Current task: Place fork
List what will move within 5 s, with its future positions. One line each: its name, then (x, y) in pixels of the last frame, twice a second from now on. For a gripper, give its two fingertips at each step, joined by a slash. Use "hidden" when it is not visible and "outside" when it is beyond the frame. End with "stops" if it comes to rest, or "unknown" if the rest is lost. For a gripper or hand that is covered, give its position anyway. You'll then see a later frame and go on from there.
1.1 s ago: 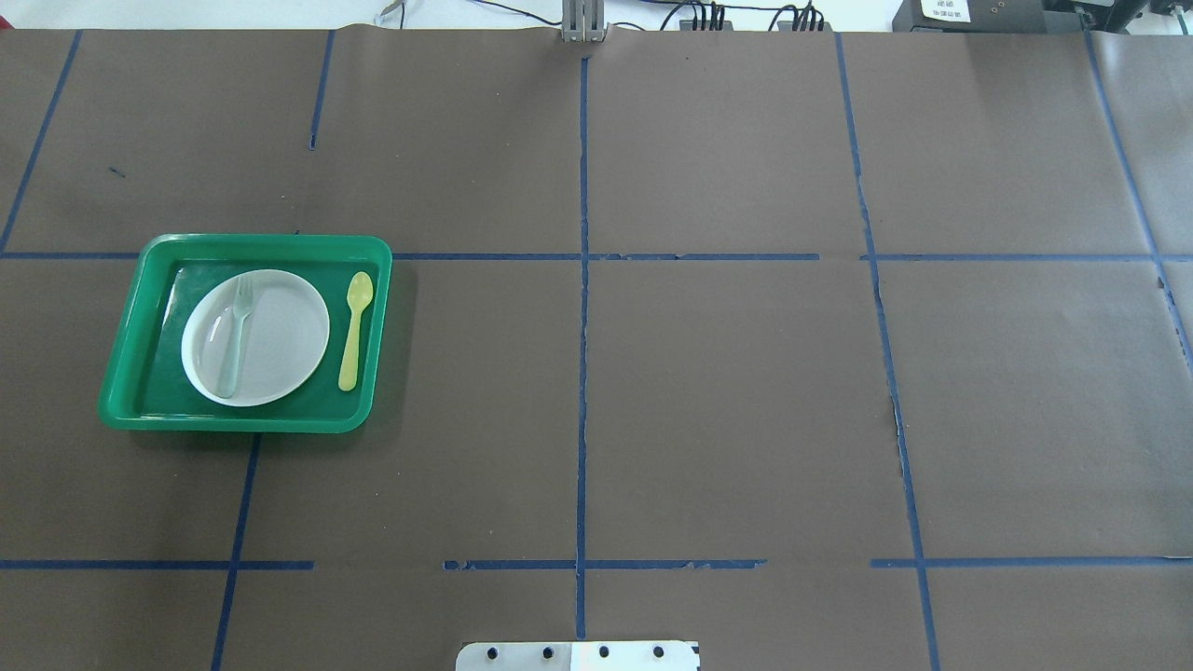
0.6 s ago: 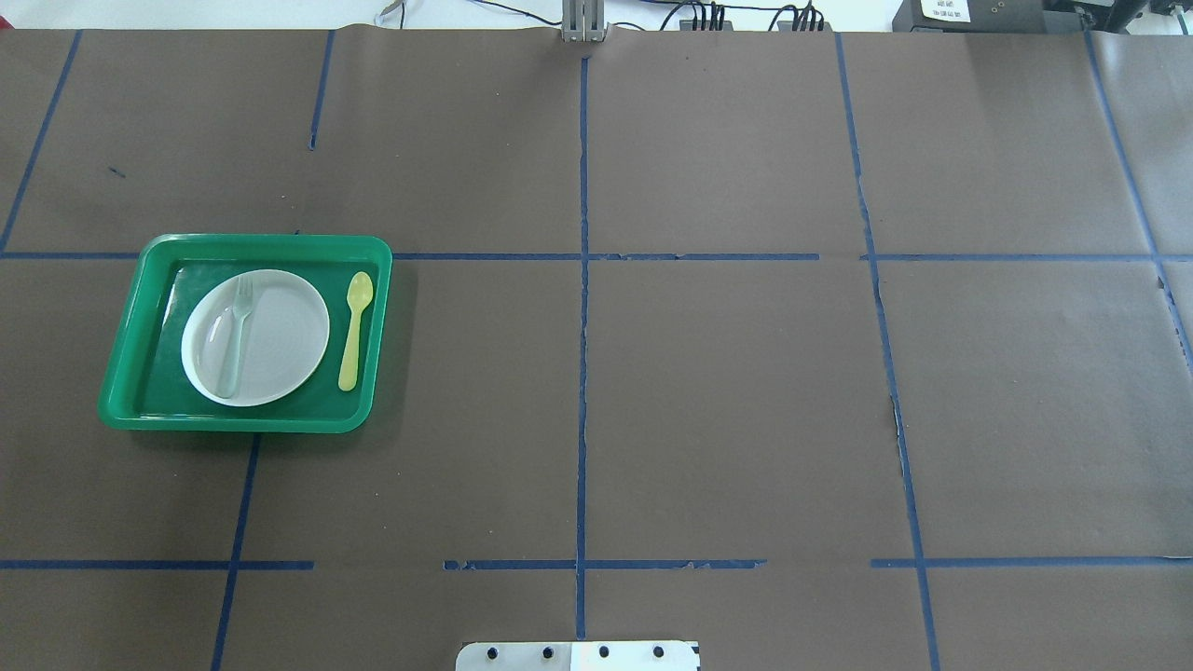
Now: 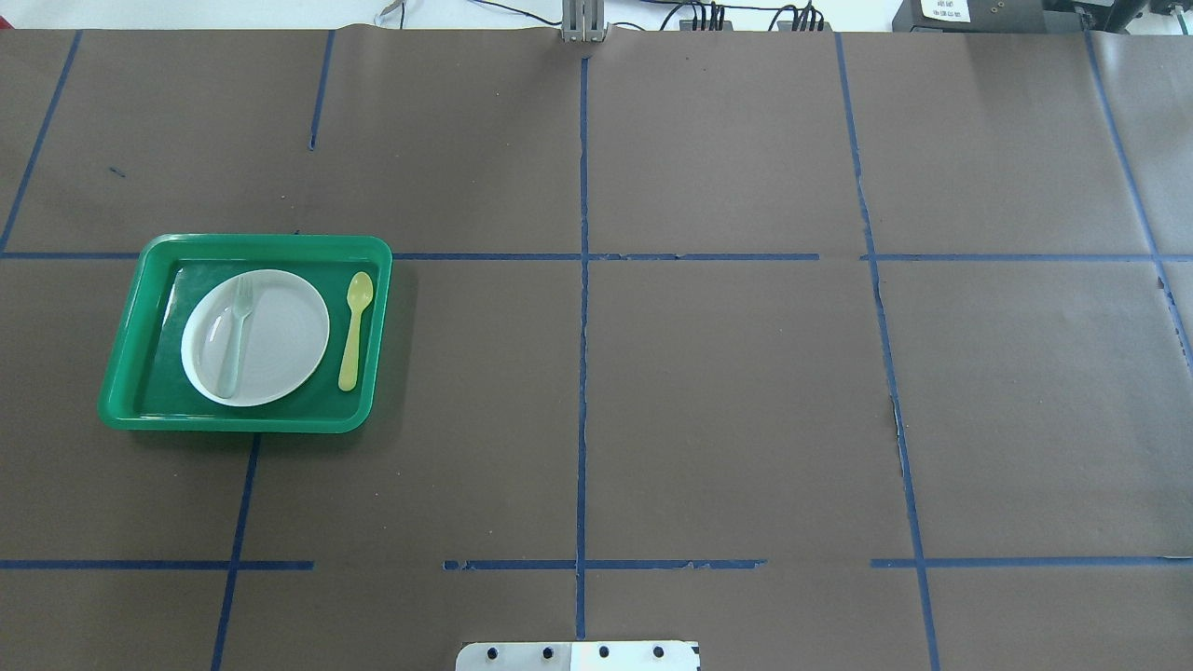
pale green plastic fork: (237, 335) (237, 335) (237, 335) (237, 335) (237, 335) (237, 335) (236, 336) (232, 330) (213, 315) (170, 304) (159, 314)
robot's left gripper: outside (39, 255)/(117, 266) (161, 303)/(230, 309) (201, 341)/(261, 345) (207, 352)/(258, 356) (211, 357)/(254, 360) (223, 361)/(240, 362) (230, 361)/(245, 362) (200, 336)/(215, 335) (161, 330)/(175, 329) (143, 342)/(158, 342)

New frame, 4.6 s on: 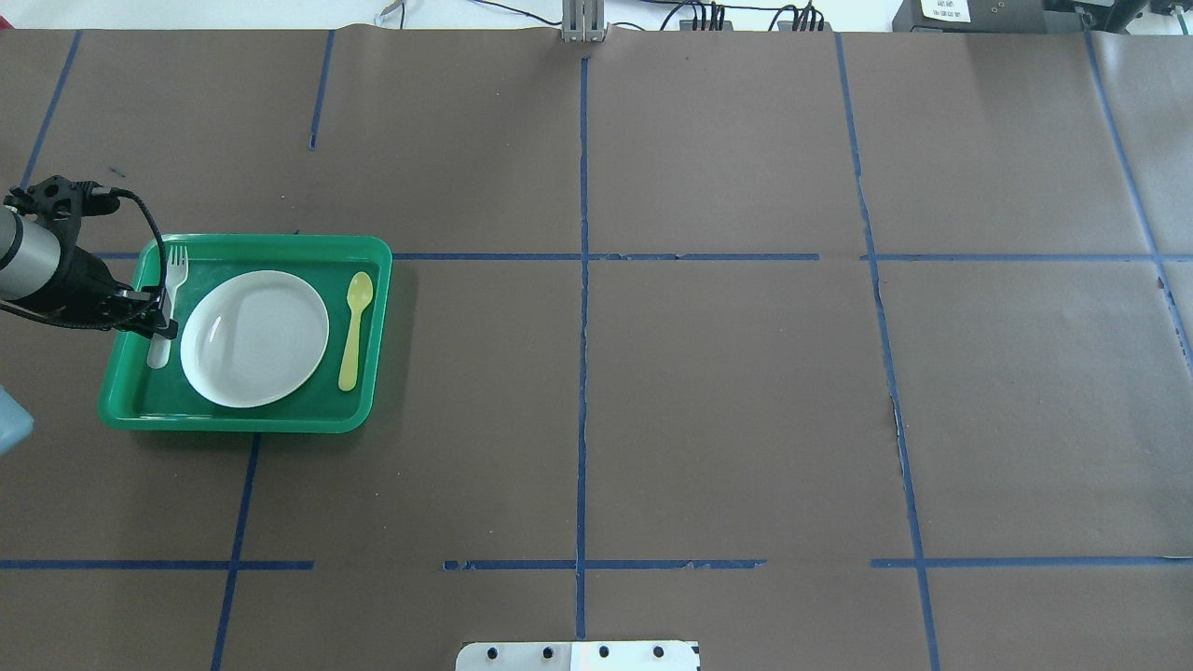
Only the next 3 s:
robot's left gripper: (157, 332)/(172, 332) (143, 343)/(157, 343) (128, 344)/(165, 344) (90, 314)/(148, 316) outside outside outside

